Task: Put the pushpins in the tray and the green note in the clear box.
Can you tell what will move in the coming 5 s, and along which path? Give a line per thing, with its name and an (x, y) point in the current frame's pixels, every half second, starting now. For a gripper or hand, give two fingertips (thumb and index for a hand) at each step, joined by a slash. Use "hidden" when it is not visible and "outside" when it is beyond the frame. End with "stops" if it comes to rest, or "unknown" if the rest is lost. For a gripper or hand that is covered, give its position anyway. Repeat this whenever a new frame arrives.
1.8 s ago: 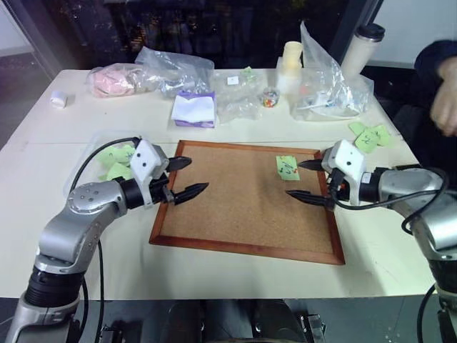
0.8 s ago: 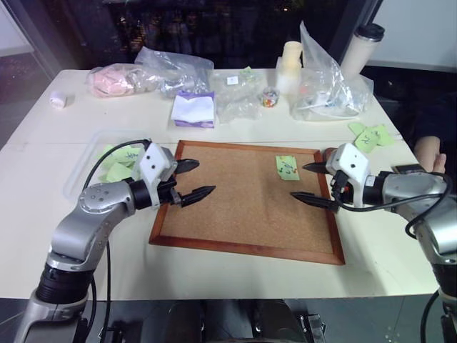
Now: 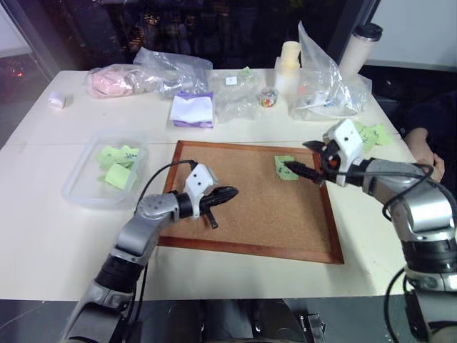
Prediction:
right gripper: (283, 163)/(302, 144) (277, 156)/(285, 150) (277, 159)/(281, 157) (278, 156)/(281, 155) (300, 142)/(303, 141) (320, 145)/(322, 143) (331, 160)/(333, 157) (300, 164)/(312, 156) (287, 174)/(296, 168) (288, 174)/(292, 171) (291, 173)/(294, 171)
human hand: (436, 155)/(437, 179) (421, 161)/(437, 183) (419, 160)/(436, 183) (418, 160)/(436, 182) outside outside (417, 160)/(436, 182) stops

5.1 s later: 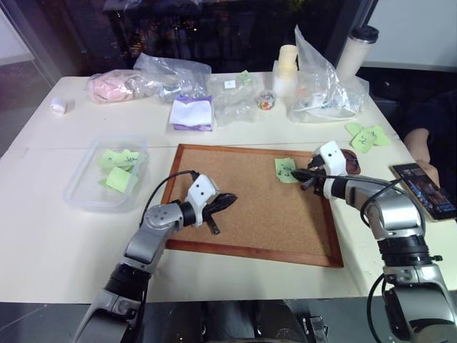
green paper note: (286, 170) (285, 169) (285, 169) (285, 169) (285, 169) (285, 169) (285, 169) (283, 169) (279, 161) (276, 166) (274, 168)
yellow pushpin: hidden (338, 156) (338, 156) (327, 154) (327, 154) hidden hidden (327, 154) hidden (333, 154) (334, 154)
left gripper: (238, 197)/(236, 195) (239, 198)/(236, 196) (238, 199)/(236, 197) (238, 199)/(236, 197) (238, 199)/(236, 197) (238, 199)/(236, 197) (236, 198)/(234, 196) (236, 198)/(233, 196) (236, 199)/(233, 197) (242, 187)/(239, 185) (257, 163)/(251, 163)
right gripper: (291, 173)/(294, 171) (331, 139)/(333, 137) (351, 161)/(353, 159) (343, 166)/(348, 160) (326, 163)/(347, 154) (276, 166)/(298, 152) (269, 174)/(284, 164) (275, 174)/(278, 171) (274, 169)/(277, 166) (271, 175)/(274, 172) (269, 177)/(272, 174)

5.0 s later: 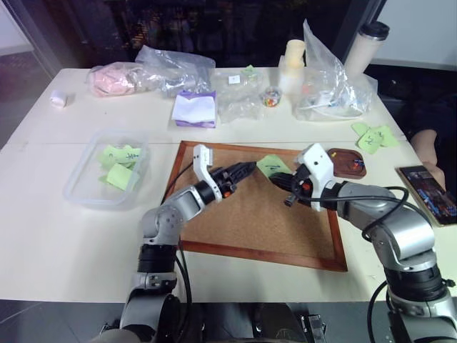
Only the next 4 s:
green paper note: (274, 168) (267, 170) (261, 172) (250, 181) (230, 182) (207, 169) (164, 151) (99, 158) (96, 188)
left gripper: (257, 163)/(251, 163) (257, 165)/(253, 165) (258, 167)/(255, 166) (251, 177)/(247, 174) (232, 178)/(227, 174) (209, 165)/(204, 161) (164, 146)/(159, 144) (105, 147)/(97, 144) (126, 146)/(101, 138)
right gripper: (269, 177)/(272, 174) (277, 161)/(280, 158) (285, 144)/(288, 141) (318, 141)/(321, 139) (335, 149)/(340, 147) (327, 150)/(337, 148) (303, 157)/(328, 144) (270, 177)/(288, 157) (275, 179)/(293, 159)

